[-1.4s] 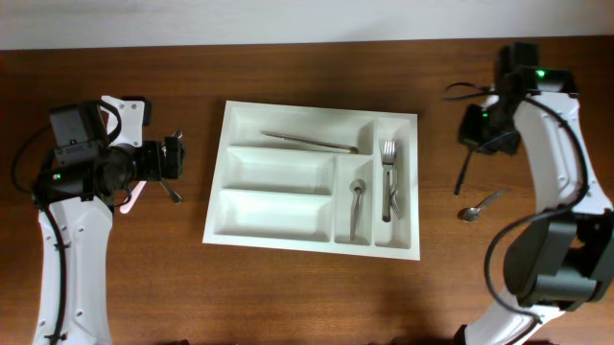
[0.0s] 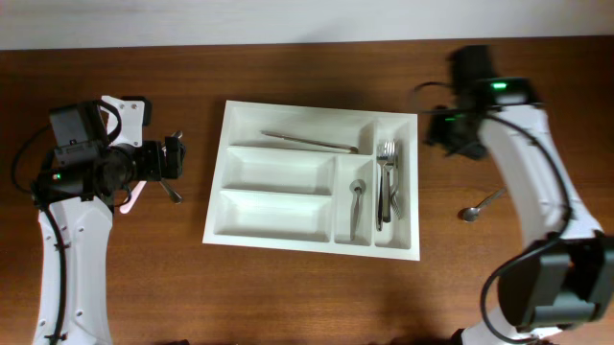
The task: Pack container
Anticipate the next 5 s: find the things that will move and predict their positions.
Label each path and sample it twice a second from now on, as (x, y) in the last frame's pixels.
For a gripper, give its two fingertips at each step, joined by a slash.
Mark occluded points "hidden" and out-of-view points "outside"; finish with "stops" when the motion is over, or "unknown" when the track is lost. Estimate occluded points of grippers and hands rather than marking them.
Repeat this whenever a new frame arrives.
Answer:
robot's right gripper: (435, 140)/(462, 149) (482, 196)/(502, 209) (478, 210)/(491, 222) (471, 209)/(483, 222) (472, 215)/(478, 222) (472, 213)/(472, 213) (472, 211)/(472, 211) (470, 200)/(470, 200) (458, 202)/(474, 216) (453, 208)/(467, 226) (451, 198)/(464, 218)

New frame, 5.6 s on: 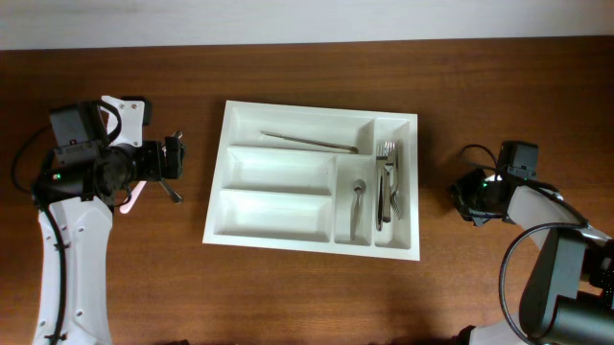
small metal teaspoon: hidden hidden hidden hidden hidden hidden hidden (478, 177) (476, 174) (466, 171) (466, 171)
robot's right gripper: (447, 191)/(454, 204) (449, 199)/(449, 199) (441, 191)/(450, 203) (452, 193)/(460, 208) (457, 187)/(465, 203) (462, 188)/(467, 199) (464, 185)/(468, 195) (466, 192)/(466, 192) (467, 189)/(467, 189) (473, 182)/(473, 182) (470, 189)/(474, 194)

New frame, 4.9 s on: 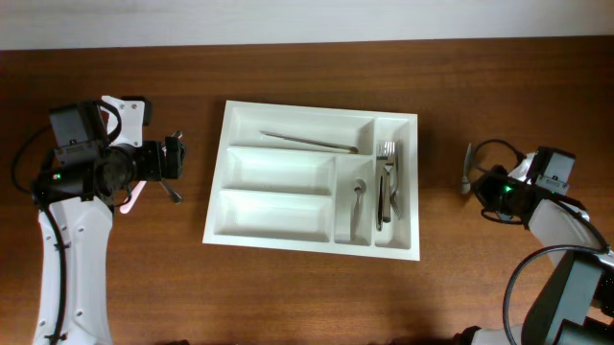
robot's right gripper: (473, 186)/(474, 188) (453, 196)/(461, 208) (455, 191)/(467, 212) (460, 187)/(473, 202) (459, 183)/(469, 199) (461, 181)/(467, 196) (460, 178)/(465, 193) (455, 174)/(459, 188) (457, 176)/(461, 188) (461, 184)/(462, 187) (462, 186)/(462, 186)

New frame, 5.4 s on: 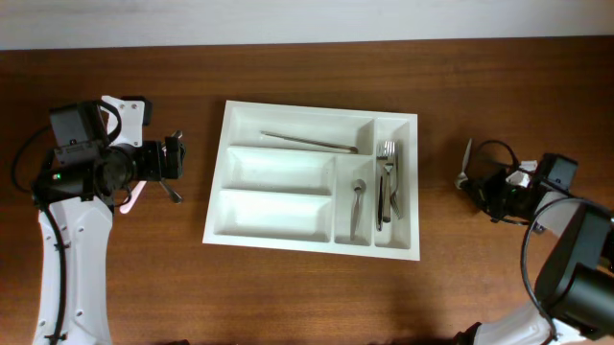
small metal teaspoon: (464, 167) (466, 158) (424, 175) (382, 177) (367, 186) (357, 199) (348, 210) stops
robot's left gripper: (136, 146)/(185, 147) (136, 146)/(185, 147) (136, 146)/(185, 147) (136, 146)/(185, 147) (136, 146)/(185, 147) (136, 146)/(185, 147) (136, 146)/(185, 147) (136, 146)/(185, 147) (142, 159)/(190, 157) (93, 160)/(147, 149) (98, 171)/(137, 168)
robot's right gripper: (463, 183)/(463, 183) (471, 182)/(471, 182) (426, 198)/(426, 199) (392, 194)/(392, 194) (382, 201)/(382, 201) (369, 209)/(372, 210) (364, 194)/(387, 198) (484, 139)/(516, 150) (500, 136)/(547, 149) (489, 158)/(536, 171) (490, 158)/(536, 171)

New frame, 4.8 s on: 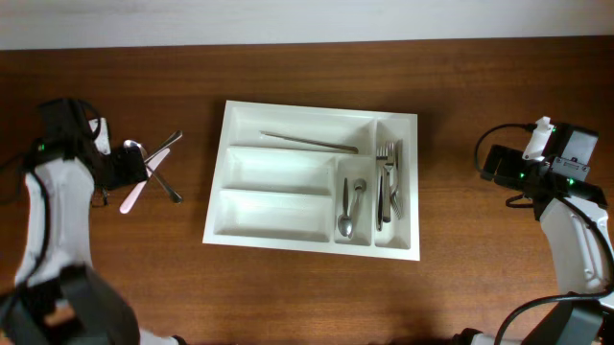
robot's left gripper: (90, 182)/(139, 170) (89, 159)/(131, 155) (79, 173)/(108, 152) (97, 182)/(114, 161) (88, 188)/(107, 168) (99, 194)/(115, 174) (100, 190)/(113, 174) (113, 183)/(126, 169) (112, 182)/(122, 172) stops

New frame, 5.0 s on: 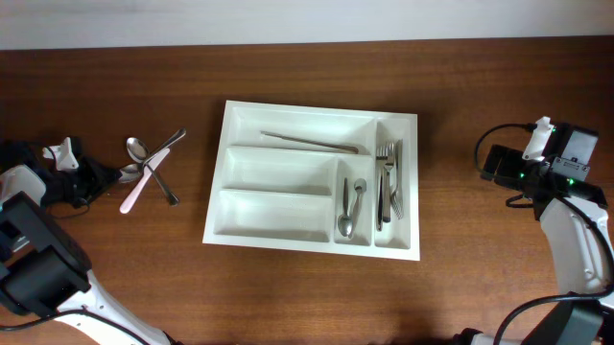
large metal spoon: (149, 159) (149, 159) (149, 159) (153, 156) (154, 151) (150, 129) (206, 141) (254, 156) (265, 178) stops
robot's left gripper: (113, 178)/(118, 174) (116, 182)/(121, 177) (118, 178)/(123, 174) (126, 173)/(128, 172) (130, 168)/(130, 167) (121, 147)/(121, 147) (154, 121)/(154, 121) (227, 150)/(227, 150) (232, 161)/(244, 167) (178, 144)/(198, 145) (96, 140)/(125, 132)

